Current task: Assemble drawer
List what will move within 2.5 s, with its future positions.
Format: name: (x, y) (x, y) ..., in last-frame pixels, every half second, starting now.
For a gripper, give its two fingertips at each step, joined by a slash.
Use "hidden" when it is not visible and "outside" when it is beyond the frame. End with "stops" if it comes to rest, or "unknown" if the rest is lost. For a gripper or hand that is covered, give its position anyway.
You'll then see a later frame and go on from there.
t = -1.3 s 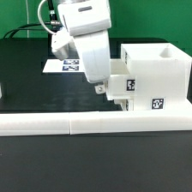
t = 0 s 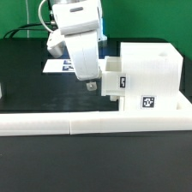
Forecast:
white drawer tray with knob and tag: (125, 76) (125, 76) (125, 76) (140, 77) (145, 78) (146, 78)
gripper: (91, 87)/(89, 74) (77, 88)/(78, 74) (84, 82)/(85, 68) (104, 83)/(105, 69) (109, 82)/(110, 68) (81, 83)/(83, 69)

